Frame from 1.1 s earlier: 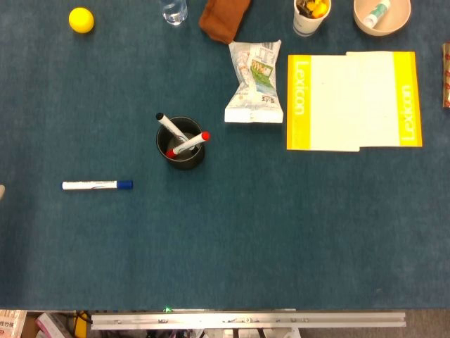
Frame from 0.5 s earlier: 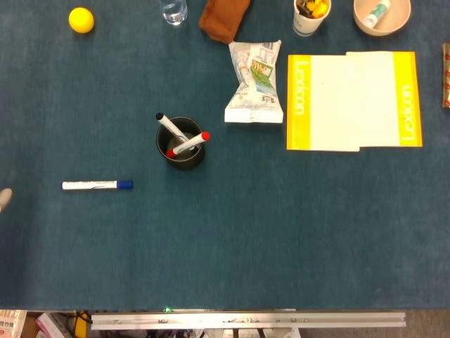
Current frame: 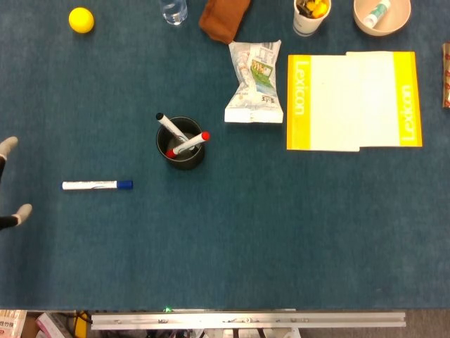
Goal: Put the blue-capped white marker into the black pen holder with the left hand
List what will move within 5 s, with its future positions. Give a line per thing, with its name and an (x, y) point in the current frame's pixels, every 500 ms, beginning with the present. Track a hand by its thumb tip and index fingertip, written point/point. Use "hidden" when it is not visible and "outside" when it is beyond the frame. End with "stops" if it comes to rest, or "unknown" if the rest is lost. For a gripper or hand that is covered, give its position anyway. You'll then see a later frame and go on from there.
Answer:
five-fingered robot hand: (29, 206)/(15, 139) (39, 212)/(33, 153) (56, 207)/(51, 154) (79, 211)/(76, 164) (87, 208)/(85, 167) (95, 202)/(94, 167) (99, 198)/(97, 166) (105, 196)/(103, 169) (108, 192)/(106, 172) (106, 191)/(103, 176) (104, 190)/(101, 179)

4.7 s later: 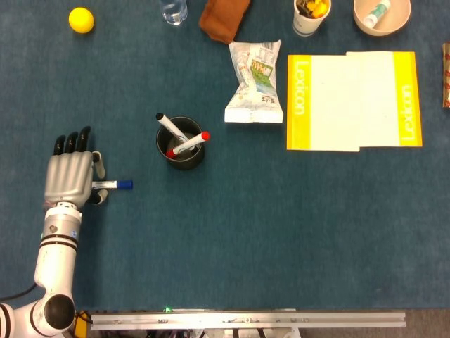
blue-capped white marker: (98, 185) (98, 185) (97, 184) (98, 182) (103, 172) (112, 161) (143, 154) (173, 146) (183, 139) (186, 141) (189, 148)
five-fingered robot hand: (105, 191)/(102, 177) (103, 189)/(101, 180) (103, 189)/(99, 182) (104, 187)/(101, 181) (108, 178)/(105, 173) (118, 168)/(114, 163) (148, 161)/(142, 155) (178, 152)/(170, 148) (188, 146)/(180, 140) (190, 144)/(183, 134) (186, 151)/(177, 106)

